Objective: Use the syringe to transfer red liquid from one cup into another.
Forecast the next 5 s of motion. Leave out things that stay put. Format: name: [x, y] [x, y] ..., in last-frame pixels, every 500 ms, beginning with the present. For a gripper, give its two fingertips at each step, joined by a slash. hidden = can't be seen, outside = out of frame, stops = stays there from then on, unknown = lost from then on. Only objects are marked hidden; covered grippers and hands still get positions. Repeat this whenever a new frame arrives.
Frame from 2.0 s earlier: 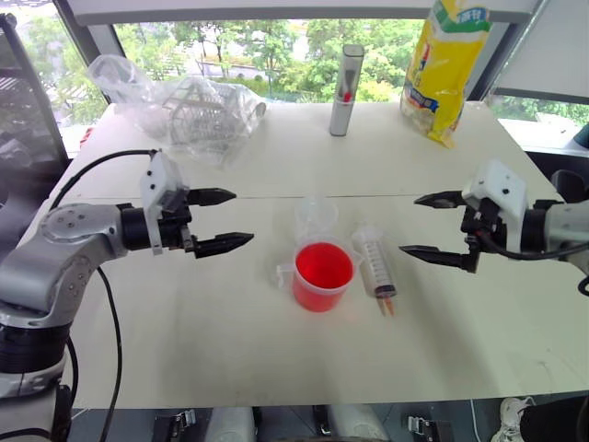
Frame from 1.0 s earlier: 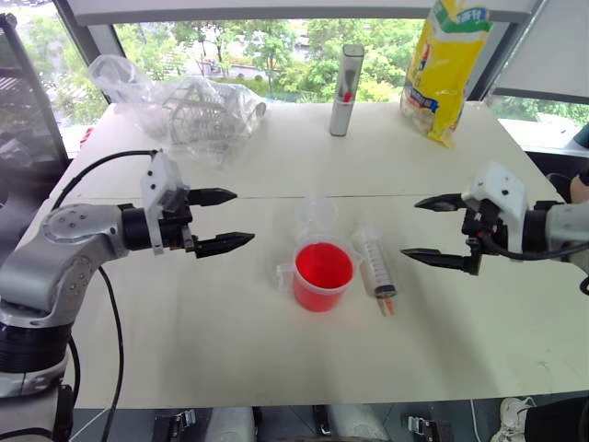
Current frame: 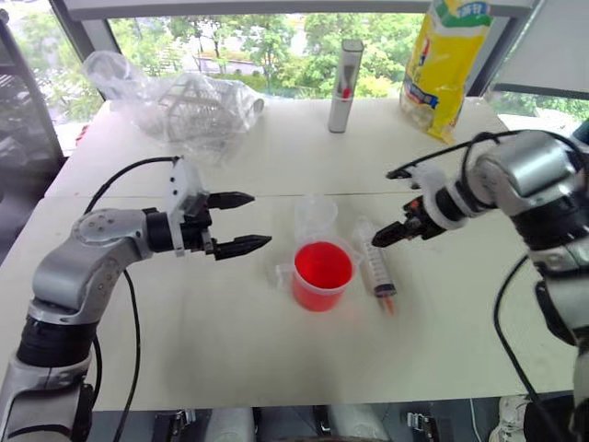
clear plastic syringe: [375, 264] [375, 264] [375, 264] [382, 258] [389, 252] [390, 157] [372, 80] [347, 168] [323, 221] [320, 227] [321, 227]
left gripper: [272, 238]/[255, 198] [267, 238]/[248, 197] [266, 235]/[246, 194] [265, 234]/[245, 194] [264, 234]/[245, 193] [267, 225]/[248, 184] [272, 212]/[256, 169] [280, 196]/[267, 150] [305, 198]/[297, 145] [326, 207]/[321, 152] [335, 192]/[333, 177]
right gripper: [372, 243]/[403, 224] [352, 249]/[382, 239] [352, 250]/[381, 246] [362, 249]/[385, 243] [371, 248]/[389, 239] [370, 159]/[393, 153] [346, 88]/[375, 79] [320, 190]/[350, 170] [303, 241]/[325, 217] stops

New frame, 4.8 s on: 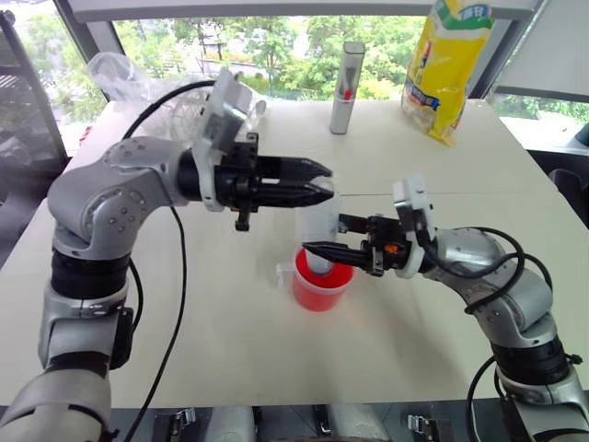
clear plastic syringe: [320, 227] [321, 227] [323, 222] [325, 217] [326, 214] [326, 213] [321, 217] [322, 210] [333, 165] [324, 138] [314, 142]
left gripper: [334, 193]/[332, 173] [336, 190]/[335, 182] [338, 183]/[337, 175] [340, 176]/[340, 168] [341, 170]/[341, 163] [341, 167]/[341, 160] [337, 166]/[330, 134] [304, 128]/[287, 87] [272, 109]/[250, 76] [271, 116]/[247, 84] [305, 97]/[277, 66]
right gripper: [302, 245]/[322, 220] [302, 246]/[322, 221] [304, 243]/[324, 219] [306, 240]/[326, 217] [307, 239]/[327, 216] [307, 239]/[327, 217] [304, 244]/[323, 221] [303, 237]/[324, 213] [310, 198]/[333, 174] [304, 167]/[325, 147] [297, 164]/[315, 148]

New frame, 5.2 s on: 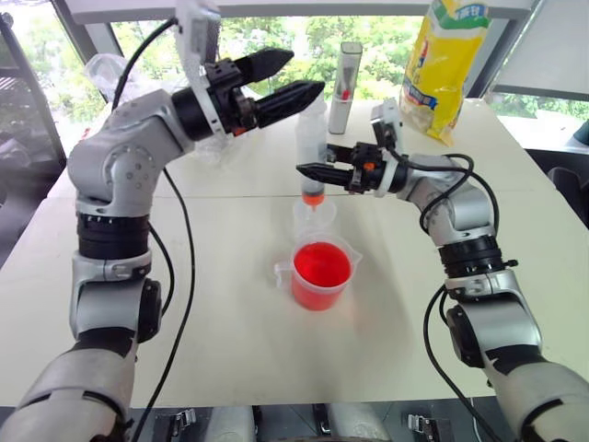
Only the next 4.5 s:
clear plastic syringe: [313, 145] [313, 147] [311, 155] [311, 159] [312, 163] [315, 156] [320, 139] [352, 142] [414, 235] [410, 243]
left gripper: [325, 84]/[294, 53] [325, 87]/[323, 82] [324, 99]/[321, 94] [323, 107]/[320, 102] [321, 116]/[318, 110] [320, 121]/[306, 107] [297, 120]/[269, 96] [282, 181]/[257, 154] [293, 206]/[268, 177] [290, 212]/[267, 180]
right gripper: [295, 167]/[314, 150] [296, 169]/[314, 153] [294, 177]/[312, 160] [295, 178]/[312, 161] [295, 179]/[313, 162] [298, 169]/[316, 153] [302, 152]/[322, 136] [334, 146]/[354, 134] [392, 232]/[415, 220] [380, 238]/[410, 227]

